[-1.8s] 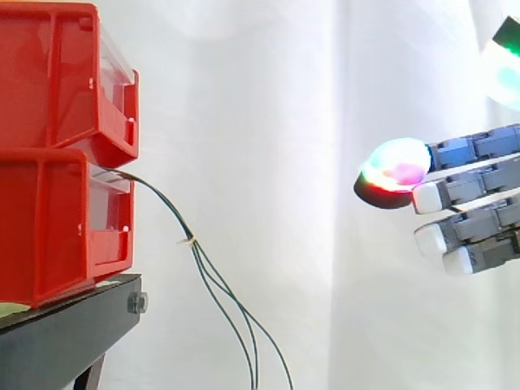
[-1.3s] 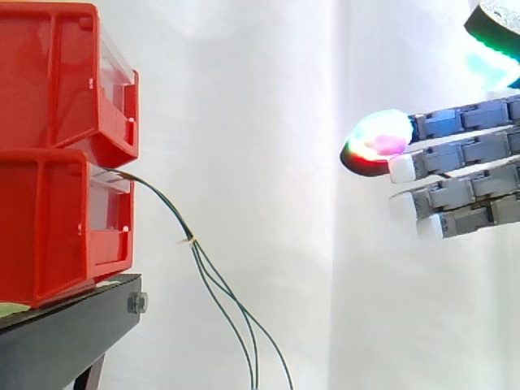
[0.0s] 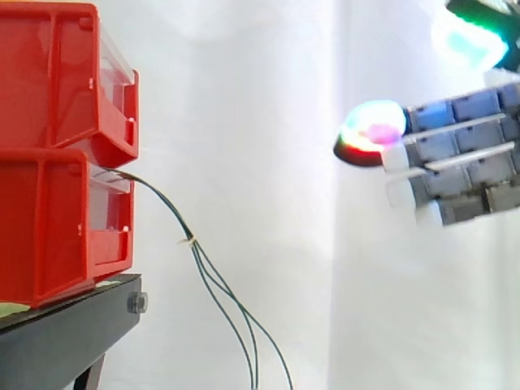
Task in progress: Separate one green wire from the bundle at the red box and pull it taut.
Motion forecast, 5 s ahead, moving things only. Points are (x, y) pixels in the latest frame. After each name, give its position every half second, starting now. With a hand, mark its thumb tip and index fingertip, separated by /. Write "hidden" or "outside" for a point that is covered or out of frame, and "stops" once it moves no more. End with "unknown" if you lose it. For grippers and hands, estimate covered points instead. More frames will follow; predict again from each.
green wire: (215, 276) (215, 276) (215, 276) (215, 276) (215, 276) (215, 276) (215, 276) (216, 276) (217, 275) (224, 271) (246, 262)
green wire with yellow tag: (210, 263) (210, 263) (210, 263) (210, 263) (210, 263) (210, 263) (210, 263) (212, 263) (215, 262) (221, 260) (237, 258)
green wire: (198, 262) (198, 262) (198, 262) (198, 262) (198, 262) (198, 262) (198, 262) (198, 262) (199, 263) (203, 263) (217, 262)
five-fingered robot hand: (444, 39)/(345, 132) (427, 102)/(340, 194) (410, 164)/(335, 256) (392, 183)/(322, 267) (367, 178)/(302, 256) (311, 198)/(251, 265) (254, 234)/(194, 294) (234, 246)/(172, 307) (231, 240)/(168, 304) (228, 230)/(167, 292) (221, 221)/(173, 268)

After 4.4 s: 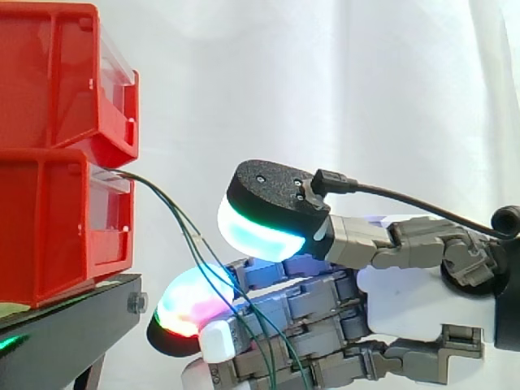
green wire: (219, 273) (242, 264) (263, 254) (278, 242) (294, 231) (301, 204) (320, 189) (304, 194) (311, 203) (328, 212) (336, 217)
green wire with yellow tag: (218, 261) (234, 259) (249, 256) (263, 249) (277, 243) (295, 217) (308, 203) (306, 207) (313, 215) (323, 223) (328, 227)
green wire: (200, 263) (214, 262) (229, 259) (247, 250) (265, 241) (277, 210) (282, 206) (281, 208) (285, 219) (290, 232) (291, 237)
five-fingered robot hand: (230, 232)/(166, 297) (223, 223)/(172, 273) (218, 214)/(178, 251) (225, 206)/(188, 239) (231, 197)/(199, 227) (239, 175)/(212, 193) (242, 157)/(214, 182) (241, 166)/(216, 182) (250, 177)/(229, 192) (262, 186)/(245, 205) (270, 195)/(253, 211)

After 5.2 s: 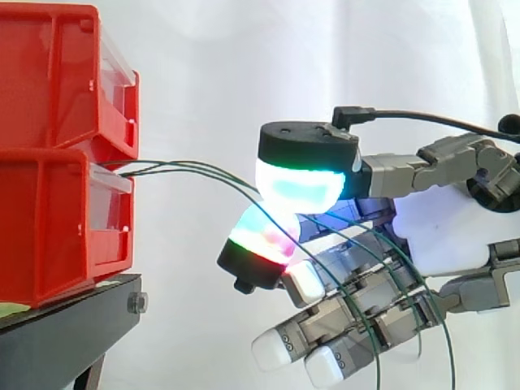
green wire: (337, 217) (341, 209) (357, 205) (346, 209) (342, 205) (343, 203) (345, 202) (342, 197) (340, 193) (333, 193) (327, 193)
green wire with yellow tag: (329, 227) (327, 216) (335, 214) (329, 214) (333, 212) (334, 216) (314, 229) (217, 253) (205, 254) stops
green wire: (290, 237) (274, 246) (283, 247) (279, 251) (233, 253) (206, 255) (202, 256) stops
five-fingered robot hand: (272, 197)/(253, 211) (272, 172)/(257, 202) (279, 184)/(271, 201) (278, 182)/(273, 204) (282, 183)/(277, 203) (289, 187)/(279, 202) (292, 189)/(278, 201) (282, 168)/(277, 195) (279, 167)/(276, 190) (279, 169)/(277, 190) (279, 173)/(280, 191)

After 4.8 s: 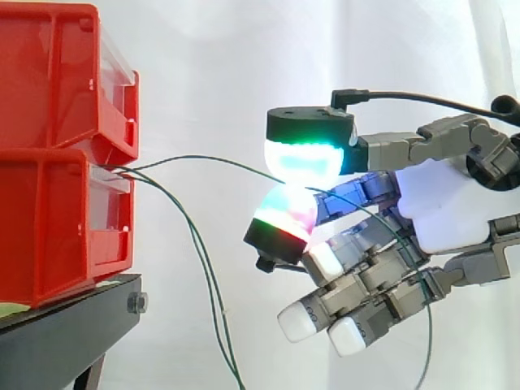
green wire: (327, 193) (328, 193) (325, 199) (323, 202) (322, 199) (321, 196) (318, 202) stops
five-fingered robot hand: (279, 173)/(278, 191) (279, 174)/(282, 192) (281, 181)/(281, 198) (281, 183)/(280, 199) (282, 178)/(278, 192) (283, 173)/(277, 185) (285, 181)/(279, 195) stops

